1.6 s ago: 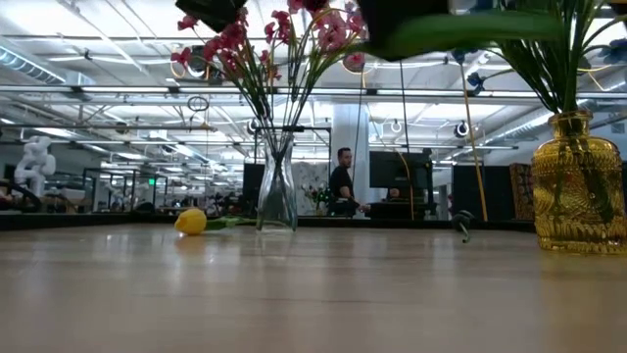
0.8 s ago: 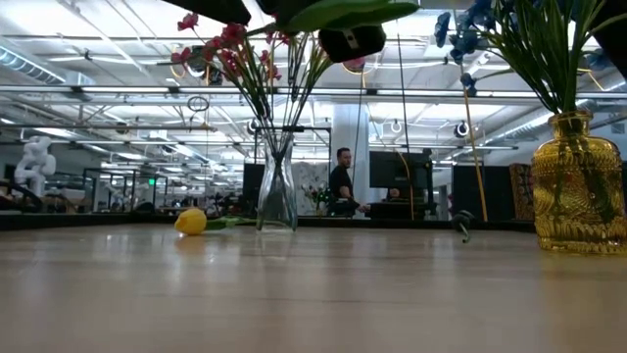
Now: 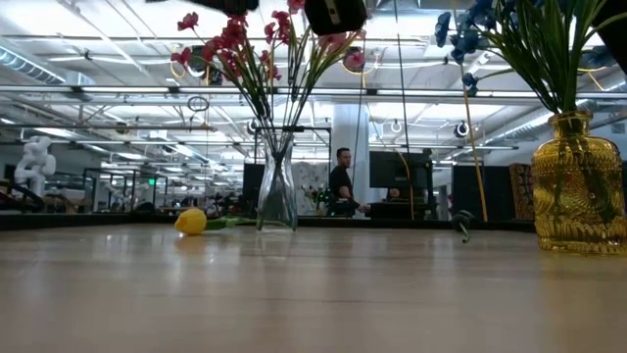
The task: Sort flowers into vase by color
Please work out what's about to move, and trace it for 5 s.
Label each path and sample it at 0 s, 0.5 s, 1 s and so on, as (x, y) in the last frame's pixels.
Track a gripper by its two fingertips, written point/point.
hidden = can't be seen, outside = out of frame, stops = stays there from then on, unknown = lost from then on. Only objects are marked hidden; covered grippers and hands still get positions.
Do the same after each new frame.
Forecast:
yellow tulip: (159, 1) (157, 5) (157, 10) (234, 47) (231, 41) (150, 27) (104, 9) hidden hidden hidden hidden
robot's left gripper: (258, 6)/(246, 11) (256, 14)/(252, 17) (254, 15)/(253, 16) (228, 60)/(228, 60) (189, 92)/(189, 92) (211, 10)/(211, 10) outside outside outside outside outside
robot's right gripper: outside outside outside outside/(279, 14) outside outside outside outside outside outside outside

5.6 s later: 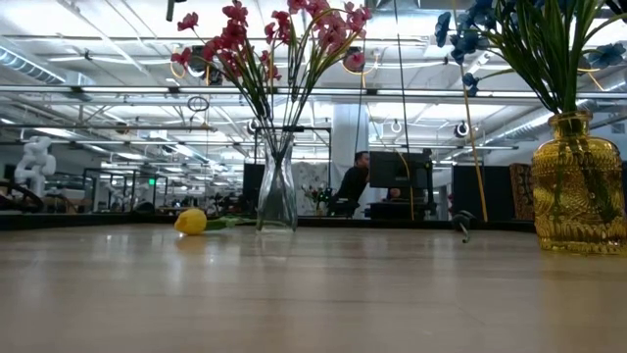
yellow tulip: (170, 10) (188, 15) (206, 20) (226, 25) (255, 32) (284, 40) (307, 50) (308, 55) (302, 64) (297, 94) (297, 94)
robot's left gripper: outside outside outside outside (294, 9)/(294, 9) (300, 45)/(300, 45) (308, 87)/(311, 85) (305, 82)/(310, 78) (294, 76)/(300, 72) (286, 55)/(293, 50) outside

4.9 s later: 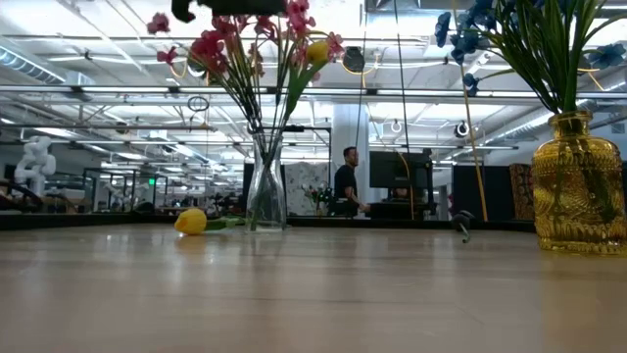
blue flower with green stem: (462, 224) (462, 224) (462, 224) (462, 224) (462, 224) (463, 223) (464, 223) (461, 206) (456, 184) hidden hidden
robot's left gripper: (279, 9)/(286, 6) (316, 25)/(322, 18) (291, 135)/(297, 130) (246, 192)/(248, 191) (206, 217)/(205, 215) (179, 219)/(177, 218) (153, 236)/(149, 234) (150, 237)/(147, 235) (153, 236)/(150, 234) (169, 219)/(166, 217) (196, 192)/(194, 188)
robot's right gripper: outside outside outside/(452, 1) (432, 83)/(437, 85) (428, 138)/(441, 141) (446, 199)/(466, 202) (455, 226)/(468, 229) (464, 240)/(465, 240) (448, 148)/(448, 148) (478, 39)/(478, 39) outside

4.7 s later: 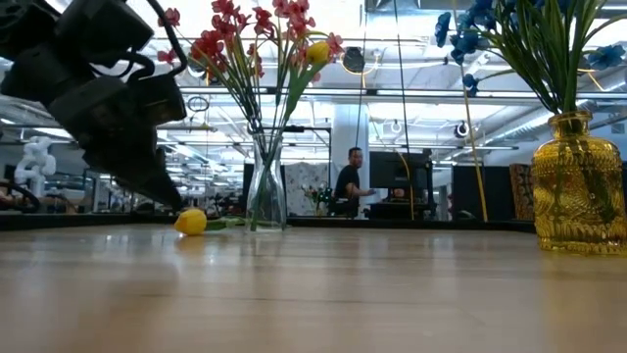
robot's left gripper: (181, 207)/(178, 203) (199, 189)/(198, 185) (209, 180)/(208, 176) (218, 170)/(219, 166) (219, 170)/(219, 166) (219, 170)/(219, 166) (218, 170)/(219, 166) (218, 170)/(219, 165) (228, 167)/(230, 163) stops

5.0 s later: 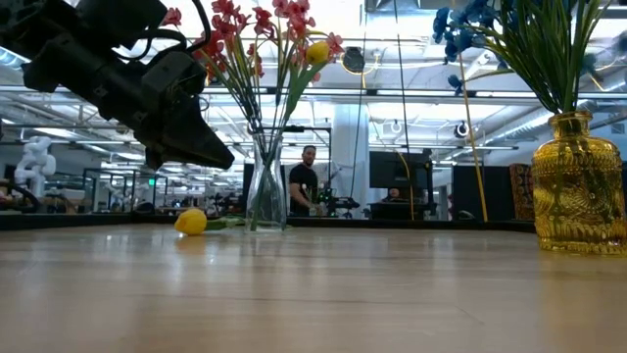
blue flower with green stem: (588, 61) (574, 76) (578, 88) hidden hidden hidden hidden hidden hidden hidden hidden
amber glass vase with blue flowers: (578, 186) (578, 186) (578, 186) (576, 186) (573, 186) (600, 183) (584, 184) (584, 184) (585, 184) (589, 185) (594, 185)
robot's right gripper: outside outside outside outside outside outside outside outside (498, 8)/(498, 8) (514, 25)/(514, 25) (516, 30)/(510, 36)

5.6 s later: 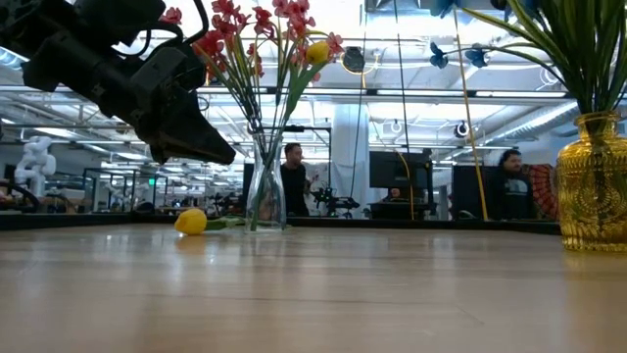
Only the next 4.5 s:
yellow tulip: (207, 223) (207, 223) (207, 223) (207, 223) (211, 223) (221, 223) (227, 223) (203, 224) (128, 225) (59, 220)
robot's left gripper: (233, 159)/(234, 155) (233, 160)/(234, 155) (193, 186)/(197, 183) (204, 193)/(210, 190) (204, 212)/(210, 210) (207, 210)/(214, 207) (217, 208)/(229, 203) (211, 242)/(223, 237) (122, 219)/(124, 217) outside
robot's right gripper: outside (545, 4)/(546, 11) (563, 30)/(563, 31) (554, 48)/(554, 48) (538, 41)/(538, 41) (532, 35)/(532, 35) (532, 36)/(532, 36) (539, 31)/(539, 31) (545, 22)/(545, 22) outside

